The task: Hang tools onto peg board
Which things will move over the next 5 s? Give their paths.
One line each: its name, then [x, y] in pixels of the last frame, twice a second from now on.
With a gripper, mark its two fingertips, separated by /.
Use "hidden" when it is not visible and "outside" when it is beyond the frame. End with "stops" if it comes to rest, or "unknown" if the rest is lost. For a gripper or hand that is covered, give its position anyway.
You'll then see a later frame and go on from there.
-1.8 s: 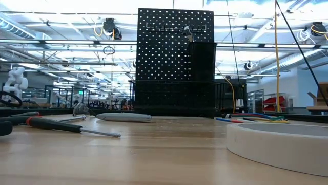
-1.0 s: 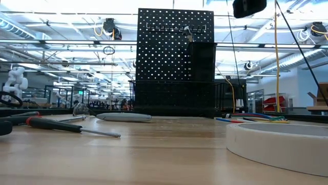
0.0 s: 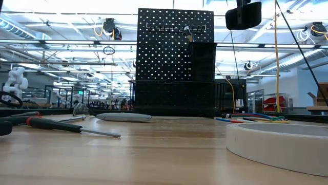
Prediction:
robot's right gripper: outside outside outside outside outside outside outside outside outside outside [207, 25]/[207, 26]

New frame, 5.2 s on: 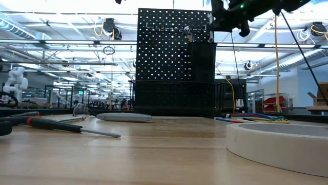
small silver wrench: [211, 28] [210, 37] hidden hidden hidden hidden hidden hidden hidden hidden hidden
robot's left gripper: outside outside outside [132, 22]/[135, 14] [109, 61]/[111, 56] [98, 72]/[96, 64] [82, 86]/[75, 80] [69, 102]/[76, 94] [66, 116]/[79, 110] [65, 120]/[79, 116] [69, 121]/[80, 118]
robot's right gripper: [209, 29]/[209, 29] [207, 38]/[208, 38] [204, 35]/[211, 39] [205, 1]/[209, 9] outside/[191, 6] outside/[168, 12] [128, 12]/[135, 27] [124, 46]/[133, 58] [142, 51]/[150, 61] [169, 75]/[175, 81] [168, 74]/[174, 80]

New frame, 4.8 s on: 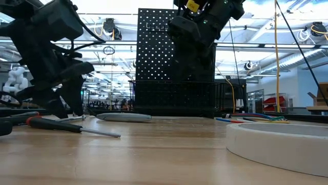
long silver wrench: [63, 120] [62, 120] [58, 120] [76, 105] [110, 63] [161, 117] [167, 119] stops
robot's left gripper: [65, 123]/[79, 119] [75, 119]/[83, 118] [69, 124]/[75, 124] [89, 111]/[89, 111] [122, 57]/[123, 57] outside [128, 57]/[128, 57] [157, 79]/[161, 73] [171, 101]/[178, 99] [164, 121]/[171, 121] [162, 125]/[165, 125]
robot's right gripper: [169, 75]/[175, 81] [168, 75]/[174, 80] [169, 75]/[175, 81] [169, 75]/[175, 81] [159, 46]/[164, 56] outside/[169, 7] [183, 57]/[189, 65] [207, 61]/[212, 66] [226, 62]/[229, 65] [238, 82]/[242, 86] [227, 73]/[231, 79]

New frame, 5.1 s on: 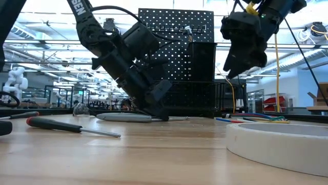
long silver wrench: [167, 119] [181, 104] [188, 68] [192, 16] [192, 5] [196, 2] [206, 3] [213, 16] [211, 25] [210, 29] [212, 33]
robot's left gripper: [162, 126]/[164, 126] [175, 115]/[175, 115] [188, 55]/[189, 55] [191, 6]/[192, 5] outside [192, 2]/[192, 1] [184, 19]/[188, 9] [173, 18]/[177, 9] [171, 17]/[175, 7] [163, 12]/[166, 3] [160, 18]/[164, 10]
robot's right gripper: [224, 70]/[229, 77] [214, 44]/[218, 54] [222, 22]/[225, 37] outside/[202, 2] outside/[201, 3] outside outside [214, 8]/[215, 9] [211, 18]/[211, 18] [209, 17]/[210, 18] [207, 18]/[208, 18]

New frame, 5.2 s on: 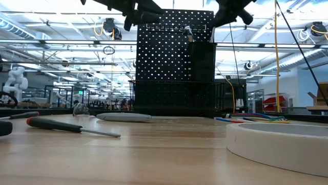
long silver wrench: [213, 35] [208, 41] hidden hidden hidden hidden hidden hidden hidden hidden hidden
gray utility knife: [124, 117] [124, 117] [124, 117] [124, 117] [124, 117] [124, 117] [124, 117] [126, 114] [138, 92] [155, 55] [156, 68]
robot's left gripper: [160, 21]/[163, 13] [159, 22]/[163, 14] [158, 26]/[161, 18] [147, 43]/[148, 36] [122, 73]/[116, 71] [121, 107]/[112, 107] [126, 120]/[119, 122] [124, 126]/[119, 128] [142, 92]/[138, 92] [157, 56]/[157, 57] [158, 67]/[158, 69]
robot's right gripper: [211, 26]/[212, 27] [203, 37]/[207, 39] [208, 17]/[217, 25] outside/[214, 14] [204, 4]/[206, 23] [206, 10]/[207, 29] stops

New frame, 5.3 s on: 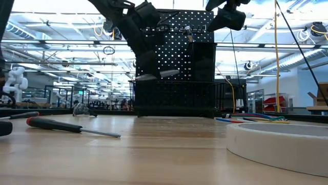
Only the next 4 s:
gray utility knife: [157, 75] [157, 90] [156, 105] stops
robot's left gripper: [160, 75]/[160, 77] [162, 76]/[162, 79] [163, 69]/[163, 73] [145, 34]/[141, 26] [102, 35]/[96, 19] [76, 18]/outside [66, 25]/outside [71, 16]/outside [73, 16]/outside
robot's right gripper: [206, 11]/[208, 30] [206, 10]/[208, 30] [207, 9]/[208, 29] [202, 2]/[201, 22] [187, 18]/[185, 33] [205, 22]/[206, 46] outside outside outside

